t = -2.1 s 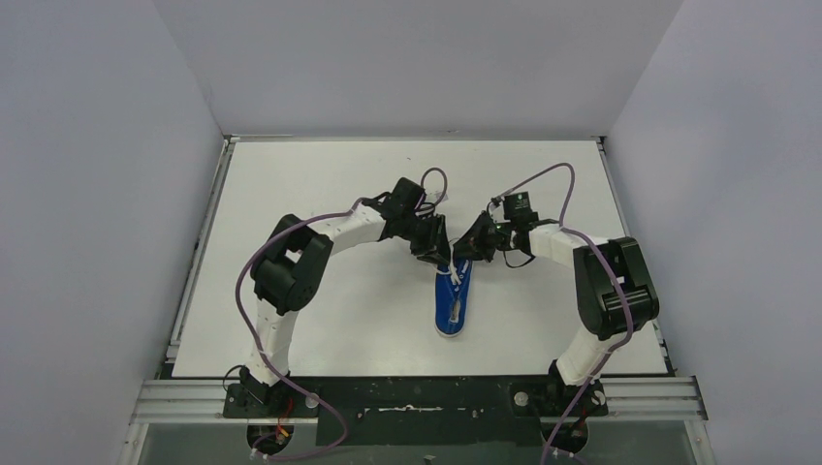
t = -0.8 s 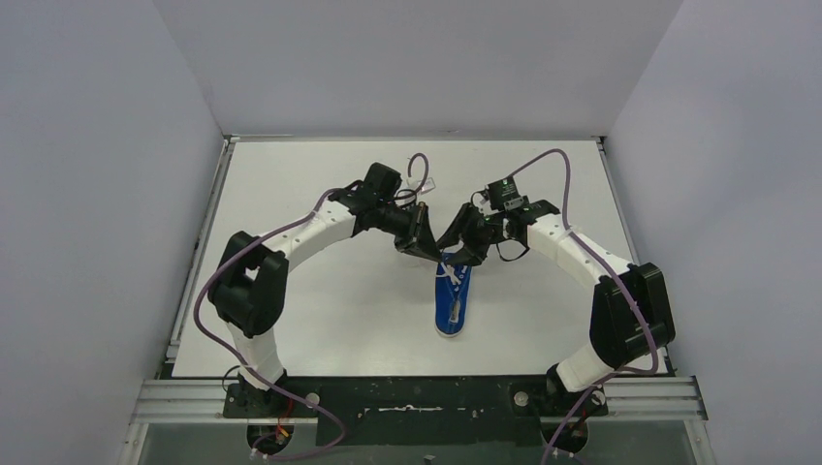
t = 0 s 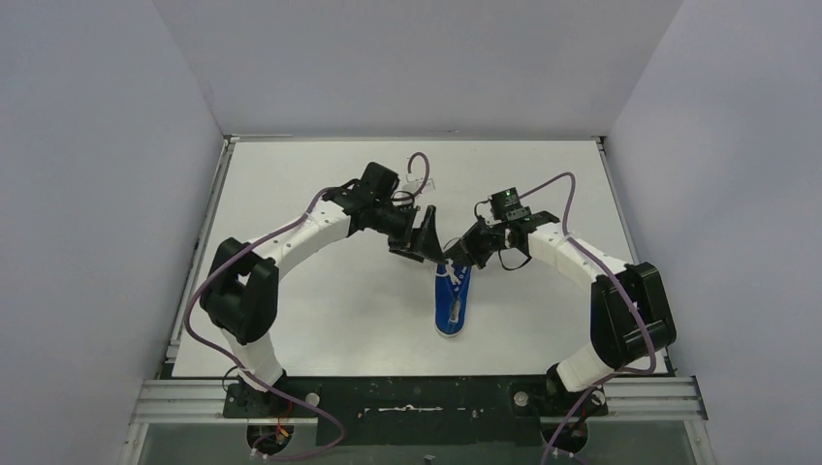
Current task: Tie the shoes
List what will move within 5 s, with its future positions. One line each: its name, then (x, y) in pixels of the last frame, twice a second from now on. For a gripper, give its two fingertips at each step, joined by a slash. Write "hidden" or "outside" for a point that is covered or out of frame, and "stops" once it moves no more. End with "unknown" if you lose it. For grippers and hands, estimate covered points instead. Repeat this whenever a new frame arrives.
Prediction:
white shoelace: (452, 270) (452, 267) (452, 266) (451, 267) (458, 277) (456, 288) (453, 289) (450, 290) (450, 290) (444, 286) (439, 275)
robot's left gripper: (424, 259)/(443, 261) (409, 244)/(422, 265) (420, 255)/(426, 266) (405, 271)/(405, 271) (367, 284)/(368, 284) (353, 295)/(354, 295) (346, 290)/(364, 292) (403, 285)/(419, 299) (423, 279)/(433, 289) (432, 271)/(433, 271) (449, 261)/(450, 262)
robot's right gripper: (440, 258)/(441, 261) (450, 257)/(452, 259) (452, 257)/(453, 259) (479, 268)/(481, 270) (548, 287)/(551, 288) (577, 305)/(580, 307) (568, 300)/(570, 302) (553, 293)/(555, 294) (549, 294)/(551, 295) (521, 276)/(523, 278) (454, 212)/(456, 213)

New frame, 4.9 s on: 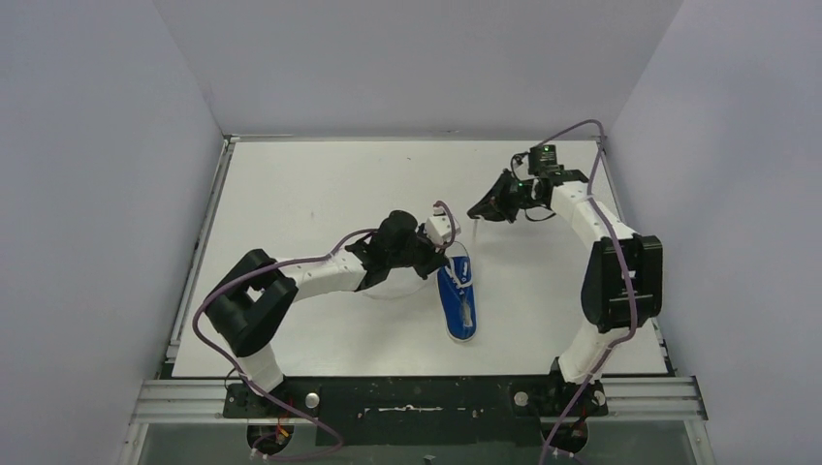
white shoelace: (439, 275) (435, 276) (439, 280) (437, 283) (437, 283) (437, 283) (437, 283) (433, 285) (427, 289) stops
robot's left gripper: (448, 260)/(449, 261) (448, 275)/(448, 276) (450, 289)/(450, 290) (449, 275)/(450, 276) (448, 275)/(448, 276) (452, 275)/(452, 276) (444, 279)/(444, 279) (440, 279)/(441, 279) (442, 274)/(442, 274) (451, 272)/(451, 273) (450, 271)/(450, 272)
robot's right gripper: (467, 214)/(469, 216) (402, 247)/(404, 248) (400, 284)/(420, 286) (465, 246)/(491, 248) (439, 302)/(457, 279) (412, 305)/(423, 288) (408, 300)/(418, 285) (406, 294)/(408, 292) (413, 297)/(414, 296) (465, 314)/(481, 307) (407, 289)/(420, 275)

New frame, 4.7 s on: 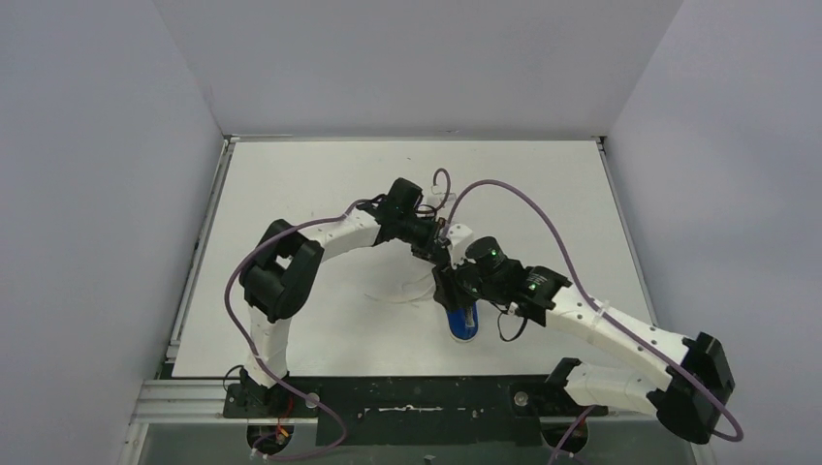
white shoelace: (426, 285) (425, 285) (425, 284) (425, 284) (425, 284) (425, 285) (429, 286) (438, 290) (451, 290) stops
robot's right gripper: (434, 296)/(450, 284) (398, 290)/(407, 279) (397, 284)/(406, 273) (395, 284)/(407, 273) (388, 297)/(399, 287) (394, 292)/(396, 291) (398, 287)/(399, 286) (410, 299)/(412, 298) (501, 304)/(504, 304) (509, 317)/(525, 319) (467, 302)/(480, 301)

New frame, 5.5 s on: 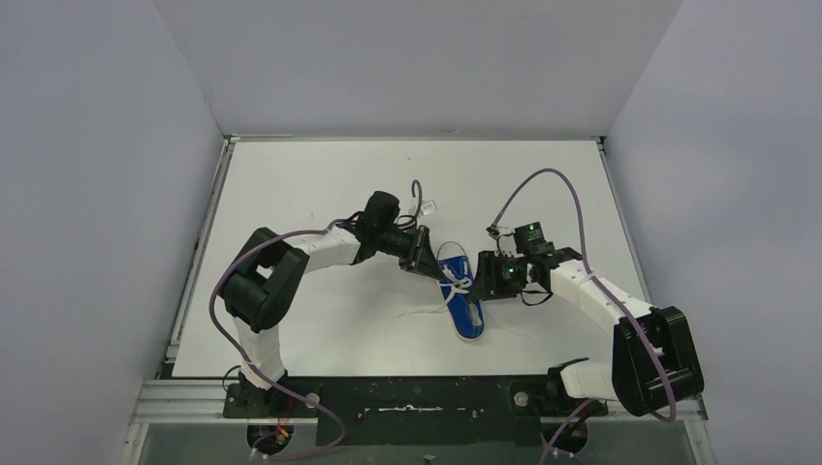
robot's left gripper: (444, 277)/(445, 277) (440, 291)/(440, 291) (439, 309)/(439, 309) (444, 278)/(456, 283) (453, 285)/(461, 287) (460, 288)/(462, 288) (458, 287)/(467, 288) (458, 287)/(469, 288) (455, 286)/(465, 286) (456, 288)/(460, 289) (456, 288)/(458, 289)
robot's right gripper: (469, 297)/(480, 297) (473, 294)/(480, 294) (474, 294)/(478, 294) (473, 295)/(479, 295) (474, 293)/(477, 293) (473, 290)/(475, 290) (470, 288)/(472, 288) (471, 290)/(473, 290) (472, 290)/(474, 290) (466, 288)/(470, 288) (464, 275)/(472, 276)

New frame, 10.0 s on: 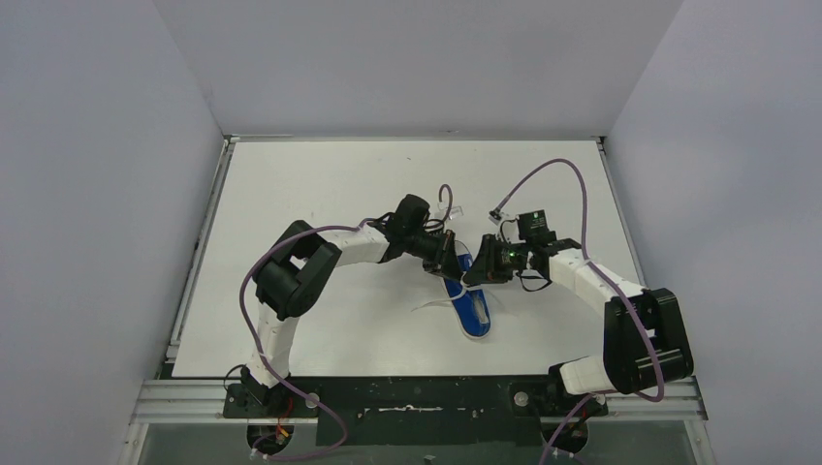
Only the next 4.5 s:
blue sneaker: (466, 290) (466, 290) (466, 290) (466, 290) (466, 290) (466, 290) (465, 290) (449, 299) stops
robot's left gripper: (465, 280)/(466, 280) (465, 279)/(466, 279) (458, 279)/(462, 279) (455, 265)/(466, 263) (461, 267)/(461, 267) (452, 283)/(453, 283) (442, 295)/(443, 296) (430, 310)/(430, 310) stops
robot's right gripper: (463, 279)/(466, 280) (461, 278)/(465, 279) (468, 280)/(470, 280) (470, 282)/(472, 282) (475, 275)/(477, 275) (486, 265)/(489, 265) (501, 276)/(503, 276) (505, 281)/(508, 282) (455, 267)/(471, 275) (459, 275)/(465, 278)

